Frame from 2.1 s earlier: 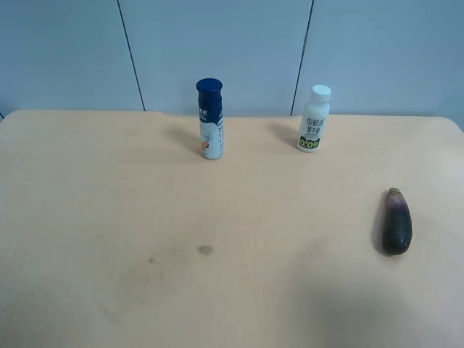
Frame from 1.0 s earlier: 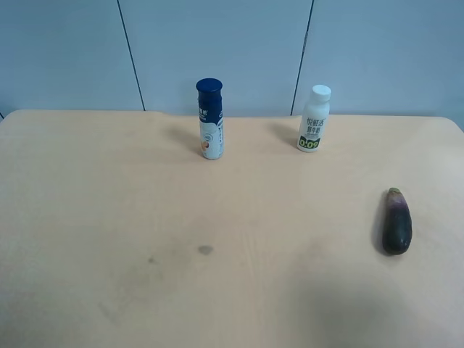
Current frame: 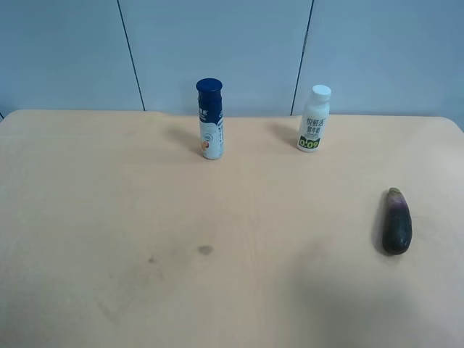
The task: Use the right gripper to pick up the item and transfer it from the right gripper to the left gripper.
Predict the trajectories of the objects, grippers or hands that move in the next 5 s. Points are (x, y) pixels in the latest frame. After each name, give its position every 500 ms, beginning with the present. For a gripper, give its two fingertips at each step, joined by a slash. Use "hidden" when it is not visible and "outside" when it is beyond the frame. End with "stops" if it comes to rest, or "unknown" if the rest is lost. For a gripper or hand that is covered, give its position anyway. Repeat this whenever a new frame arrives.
purple eggplant: (397, 223) (397, 223) (397, 223) (397, 223) (397, 223) (397, 223) (397, 222) (397, 207) (399, 169) (333, 149) (291, 179)
right gripper: outside outside outside (384, 213)/(450, 230) (373, 224)/(436, 239) (374, 230)/(427, 243) (381, 230)/(417, 239) (383, 216)/(414, 222) (385, 179)/(418, 183) (328, 168)/(351, 158) (297, 204)/(319, 186)

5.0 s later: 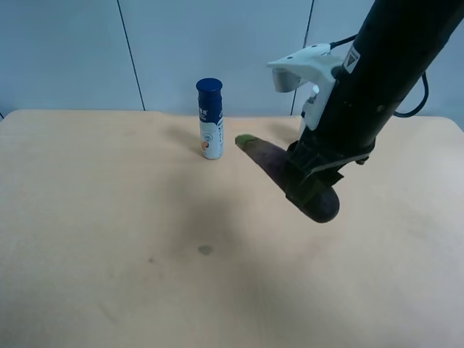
purple eggplant: (291, 179) (248, 203) (207, 235) (173, 280) (137, 270) (120, 264) (106, 262) (97, 261) (99, 260) stops
left gripper: outside outside (32, 211)/(21, 322) (66, 196)/(55, 306) (80, 205)/(59, 317) (84, 215)/(64, 305) (86, 223)/(72, 288) (88, 230)/(78, 276) (90, 230)/(81, 276) stops
right gripper: (297, 204)/(319, 186) (258, 231)/(281, 208) (223, 272)/(248, 242) (194, 335)/(219, 294) (144, 324)/(176, 283) (121, 317)/(156, 278) (104, 314)/(140, 277) (94, 314)/(131, 278) (102, 324)/(138, 288) (117, 326)/(155, 295) (150, 310)/(196, 294)

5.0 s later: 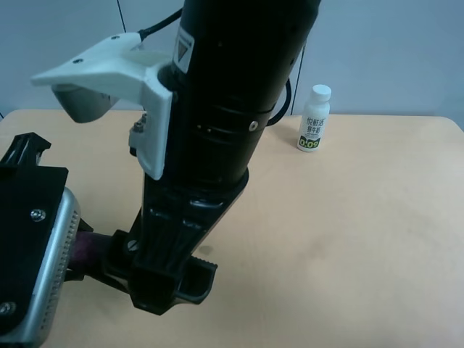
purple eggplant: (102, 260) (102, 260) (102, 260) (102, 259) (106, 257) (112, 252) (122, 245) (123, 211) (123, 172) (125, 153) (129, 183)
left gripper: (93, 230)/(83, 277) (93, 230)/(83, 277) (93, 230)/(83, 277) (93, 230)/(84, 277) (97, 227)/(88, 275) (100, 225)/(94, 271) (104, 221)/(104, 267) (105, 196)/(112, 231) (106, 168)/(119, 190) (105, 156)/(128, 167) (101, 186)/(140, 192)
right gripper: (150, 310)/(196, 294) (326, 344)/(262, 346) (407, 254)/(463, 326) outside outside outside outside outside outside outside outside

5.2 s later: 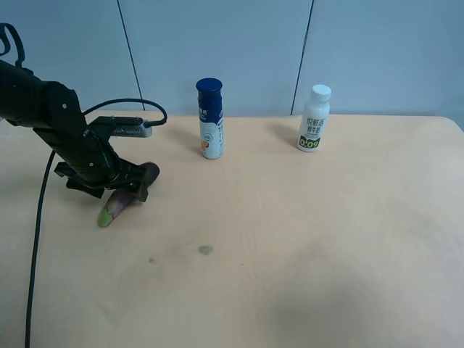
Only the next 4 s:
left gripper: (99, 196)/(144, 199) (78, 188)/(131, 193) (11, 167)/(76, 165) outside outside outside outside outside outside

